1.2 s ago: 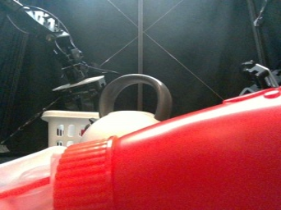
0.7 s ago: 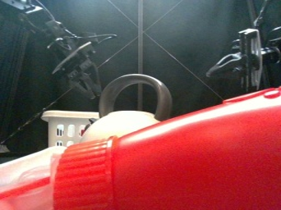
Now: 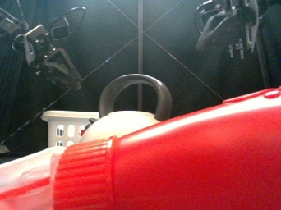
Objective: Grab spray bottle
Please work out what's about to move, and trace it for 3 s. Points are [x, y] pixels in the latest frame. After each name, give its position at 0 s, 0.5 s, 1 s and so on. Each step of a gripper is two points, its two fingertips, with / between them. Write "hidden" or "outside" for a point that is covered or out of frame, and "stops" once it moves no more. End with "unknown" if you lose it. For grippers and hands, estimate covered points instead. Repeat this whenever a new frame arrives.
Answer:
left gripper: [81, 83]/[78, 89] [70, 90]/[66, 95] [63, 96]/[59, 99] [61, 98]/[58, 102] stops
right gripper: [198, 46]/[201, 49] [188, 18]/[191, 23] [151, 14]/[160, 51] [113, 36]/[135, 89] [103, 89]/[127, 116] [103, 159]/[122, 149] [103, 203]/[119, 169]

